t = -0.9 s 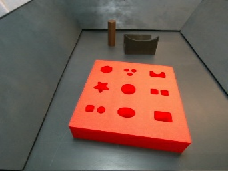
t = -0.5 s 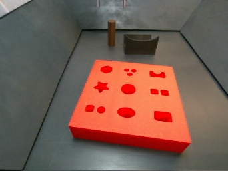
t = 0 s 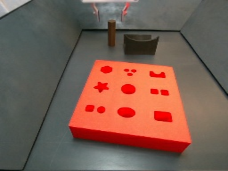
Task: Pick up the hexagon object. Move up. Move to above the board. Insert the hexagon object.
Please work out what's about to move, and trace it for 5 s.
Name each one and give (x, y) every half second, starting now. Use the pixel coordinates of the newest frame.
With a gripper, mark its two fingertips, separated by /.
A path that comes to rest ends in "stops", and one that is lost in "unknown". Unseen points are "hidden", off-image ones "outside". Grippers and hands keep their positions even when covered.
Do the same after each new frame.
brown hexagonal peg: (112, 33) (112, 33) (108, 33) (106, 33) (107, 30) (106, 18) (106, 4) (105, 1) stops
gripper: (122, 22)/(101, 23) (120, 31)/(100, 31) (114, 31)/(105, 31) (112, 31)/(103, 31) (113, 28)/(104, 28) (112, 15)/(102, 15) outside outside outside outside outside

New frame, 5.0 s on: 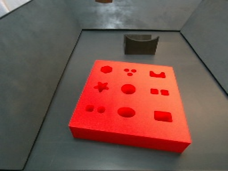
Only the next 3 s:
brown hexagonal peg: (104, 1) (95, 11) (90, 22) (98, 35) (103, 45) (106, 51) (107, 53)
gripper: outside outside (100, 14)/(82, 13) (104, 35)/(88, 34) (114, 42)/(100, 41) (115, 50)/(101, 49) (119, 55)/(105, 54)

